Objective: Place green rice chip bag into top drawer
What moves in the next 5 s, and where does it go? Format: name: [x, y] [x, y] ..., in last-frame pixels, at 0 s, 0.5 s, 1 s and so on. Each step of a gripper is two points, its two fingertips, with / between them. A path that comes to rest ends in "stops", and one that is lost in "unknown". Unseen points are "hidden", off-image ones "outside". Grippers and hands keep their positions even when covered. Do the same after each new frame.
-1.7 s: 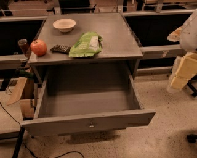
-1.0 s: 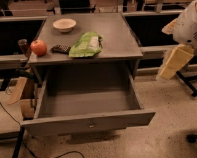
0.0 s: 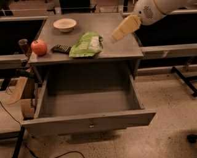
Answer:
green rice chip bag: [87, 45] [87, 45] [87, 45] [87, 45] [87, 45] [87, 45] [87, 45] [84, 46] [83, 45] [84, 44] [88, 44]
robot gripper with yellow fingers: [112, 41]/[115, 36] [111, 40]/[114, 35] [102, 40]/[110, 35] [89, 40]/[104, 36] [76, 40]/[97, 37] [72, 44]/[100, 41] [67, 48]/[102, 45] [68, 52]/[97, 49] [73, 55]/[94, 51] [79, 56]/[92, 53] [84, 53]/[91, 51]

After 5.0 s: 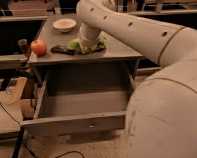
green rice chip bag: [88, 44] [98, 32] [109, 19] [106, 25] [95, 42] [95, 42] [88, 56] [77, 74] [66, 86] [64, 85] [64, 82]
robot gripper with yellow fingers: [84, 53]/[91, 51] [94, 43]/[101, 40] [106, 31]/[113, 29] [107, 37]/[112, 34] [98, 52]/[104, 49] [98, 53]/[104, 49] [91, 66]/[97, 63] [81, 84]/[87, 81] [69, 95]/[75, 92] [64, 93]/[71, 90] [63, 91]/[70, 88]

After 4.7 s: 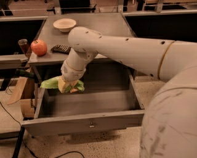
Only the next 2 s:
green rice chip bag: [63, 84] [65, 82] [67, 79] [69, 82] [70, 96]
robot gripper with yellow fingers: [62, 93]/[69, 89] [63, 90]/[70, 87] [64, 87]/[71, 84] [63, 86]/[73, 83] [57, 89]/[76, 83]

